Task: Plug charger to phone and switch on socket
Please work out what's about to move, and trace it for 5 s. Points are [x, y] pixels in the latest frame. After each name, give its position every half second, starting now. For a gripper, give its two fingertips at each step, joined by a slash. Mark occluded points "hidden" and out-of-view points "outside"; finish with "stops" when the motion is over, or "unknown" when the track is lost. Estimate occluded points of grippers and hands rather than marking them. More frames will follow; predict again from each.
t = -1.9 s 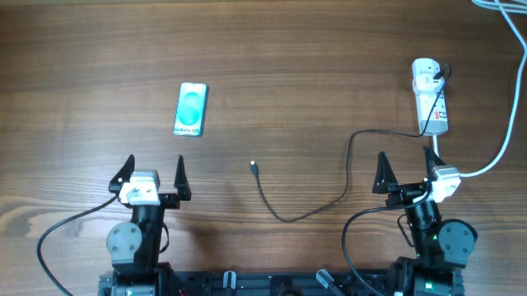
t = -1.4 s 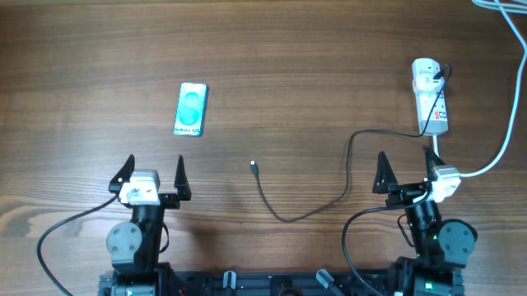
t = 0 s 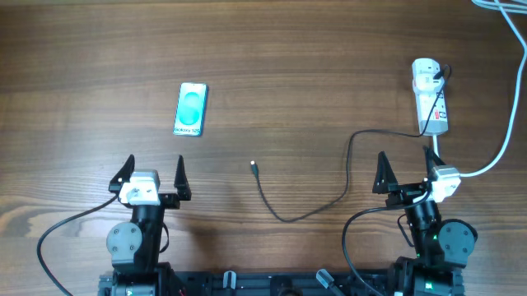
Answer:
robot's left gripper: [133, 156]/[179, 157] [133, 156]/[179, 156] [137, 148]/[183, 153] [144, 146]/[188, 150] [140, 94]/[184, 86] [190, 86]/[190, 86] [229, 104]/[229, 104] [216, 94]/[226, 92] [185, 89]/[226, 84] [182, 103]/[221, 98] [180, 117]/[217, 112]

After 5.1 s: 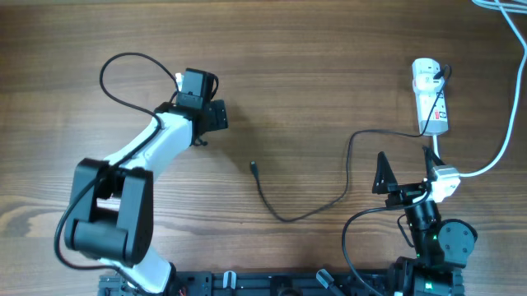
blue-screen smartphone: hidden hidden [192, 109] [194, 109] [195, 108] [195, 108] [196, 108] [196, 114] [198, 131] [200, 144] [201, 143]
robot's left gripper: [179, 119]/[216, 114] [171, 122]/[207, 115] [178, 125]/[211, 118] [180, 123]/[215, 116] [180, 120]/[215, 113] [181, 115]/[210, 109] [179, 114]/[214, 108] [183, 116]/[208, 111] [189, 143]/[211, 139] [188, 138]/[222, 129] [185, 147]/[220, 138]

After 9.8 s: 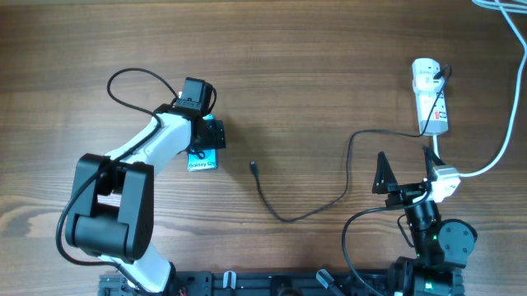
blue-screen smartphone: [201, 143] [201, 143] [201, 143] [201, 143] [201, 143] [201, 143] [200, 143] [200, 143] [202, 145] [206, 137] [206, 127]
robot's left gripper: [184, 144]/[216, 141] [185, 144]/[215, 141] [185, 145]/[215, 141] [184, 145]/[216, 140] [182, 145]/[217, 140] [184, 144]/[216, 140] [184, 144]/[218, 140] [187, 144]/[214, 141] [189, 146]/[215, 143] [193, 137]/[219, 133] [202, 132]/[225, 124]

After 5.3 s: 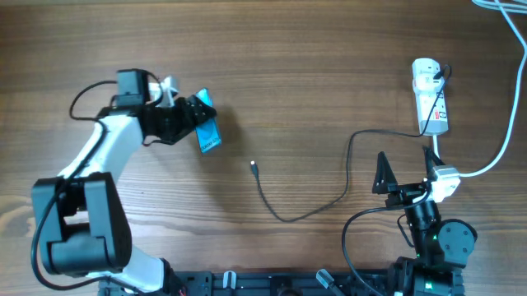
blue-screen smartphone: [206, 121] [205, 118] [205, 118] [206, 117] [206, 117] [206, 117] [208, 117] [211, 117] [213, 113] [216, 107] [218, 102]
robot's left gripper: [197, 125]/[214, 112] [198, 122]/[213, 110] [199, 121]/[214, 110] [200, 121]/[215, 110] [200, 121]/[215, 110] [200, 121]/[215, 110] [201, 121]/[216, 110] [208, 122]/[222, 111] [209, 121]/[223, 111] [208, 122]/[225, 109] [212, 98]/[213, 95]
robot's right gripper: [381, 153]/[424, 148] [381, 153]/[424, 148] [378, 154]/[417, 149] [381, 139]/[417, 136] [382, 100]/[397, 101] [301, 115]/[315, 114] [231, 135]/[245, 128] [206, 139]/[223, 129] [213, 137]/[219, 134] [217, 135]/[217, 134] [219, 118]/[220, 117]

